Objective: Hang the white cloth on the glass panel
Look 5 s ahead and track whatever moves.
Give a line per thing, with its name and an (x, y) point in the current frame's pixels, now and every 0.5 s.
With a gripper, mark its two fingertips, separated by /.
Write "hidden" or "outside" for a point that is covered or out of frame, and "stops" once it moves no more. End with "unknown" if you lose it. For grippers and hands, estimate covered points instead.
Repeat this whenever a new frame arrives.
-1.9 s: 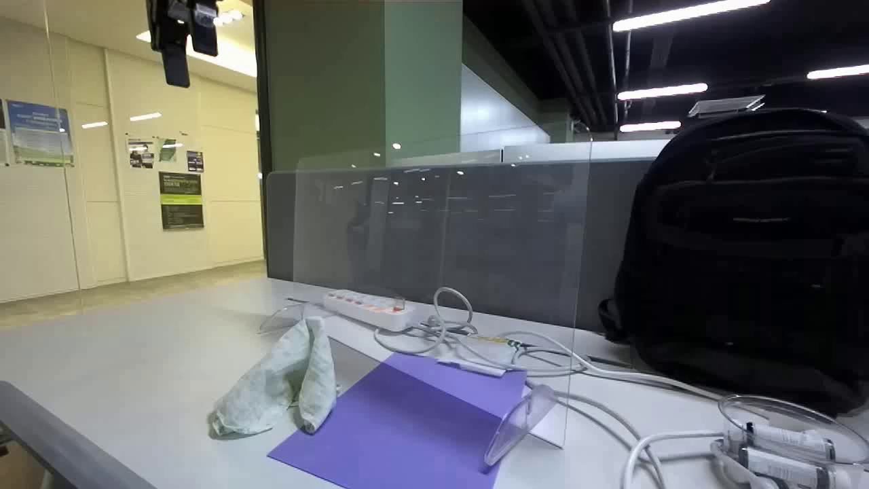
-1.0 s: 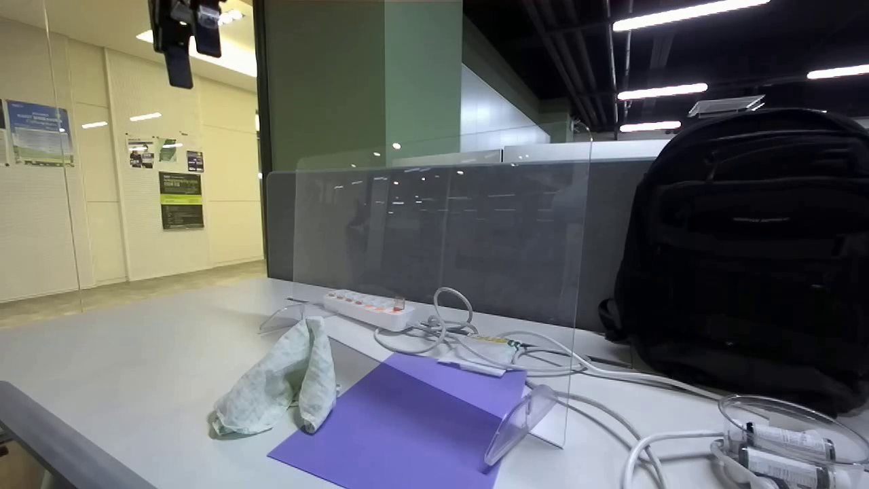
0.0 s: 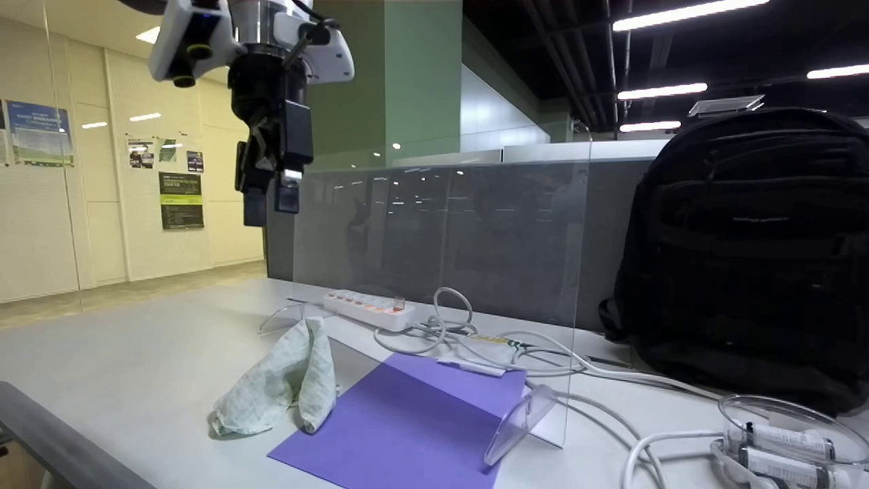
gripper: (287, 211)/(256, 224) (289, 229)/(258, 238) (301, 300)/(275, 294) (283, 357)/(254, 344) (278, 373)/(243, 363) (284, 384)/(255, 375) (283, 392)/(273, 389) (294, 395)/(273, 388) (299, 381)/(261, 372) (330, 367)/(288, 365) (354, 362)/(309, 364)

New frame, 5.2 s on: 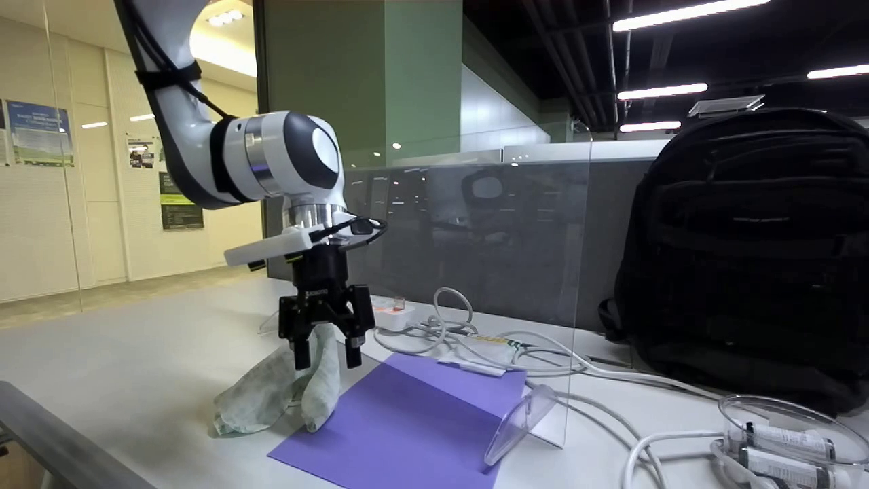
white patterned cloth: (285, 383) (287, 384) (288, 384) (288, 384) (288, 384) (289, 387) (289, 390) (288, 394) (283, 376) (281, 304) (280, 252)
gripper: (353, 366)/(305, 369) (357, 377)/(323, 380) (339, 385)/(333, 385) (319, 378)/(319, 378) (304, 336)/(303, 336) (322, 341)/(296, 344) (341, 359)/(299, 366) (323, 377)/(304, 379) (298, 371)/(297, 372) (296, 283)/(295, 284) (283, 201)/(282, 202)

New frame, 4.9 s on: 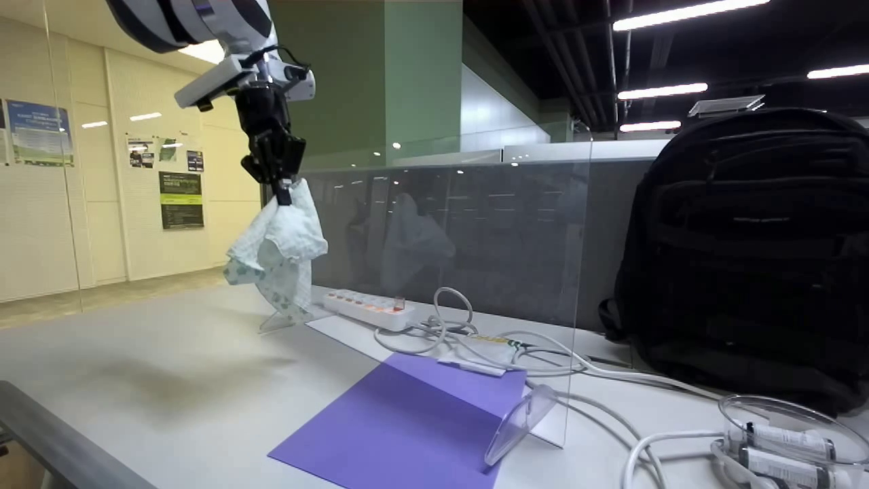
white patterned cloth: (280, 251) (283, 250) (310, 205) (318, 156) (323, 117) (335, 93) (343, 106) (346, 118) (350, 122) (347, 128) (345, 134)
gripper: (285, 206)/(284, 206) (285, 206)/(284, 206) (308, 164)/(307, 164) (317, 117)/(316, 117) (315, 74)/(314, 75) (333, 52)/(332, 53) (344, 65)/(343, 66) (348, 84)/(347, 85) (357, 87)/(356, 88) (356, 92)/(355, 92) (354, 94)/(352, 94)

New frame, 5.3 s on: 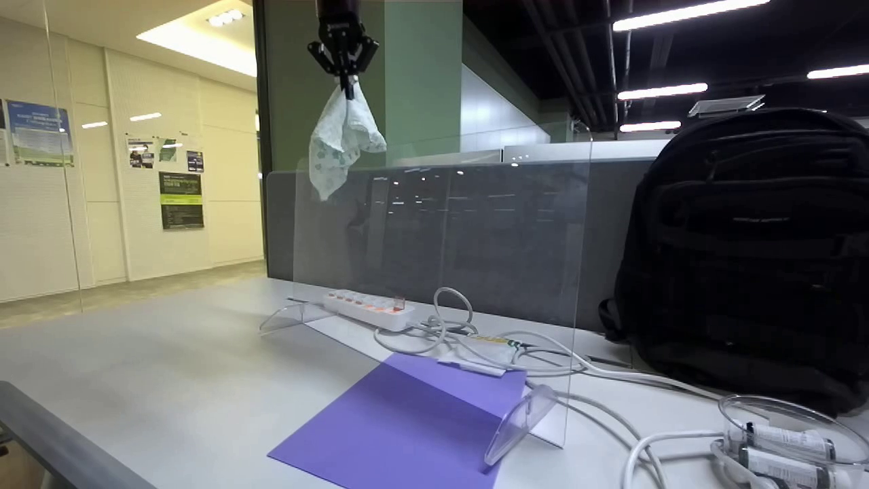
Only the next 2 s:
white patterned cloth: (344, 137) (354, 142) (375, 136) (379, 164) (384, 192)
gripper: (350, 100)/(349, 100) (357, 97)/(356, 97) (381, 92)/(380, 92) (394, 108)/(393, 107) (405, 111)/(383, 108)

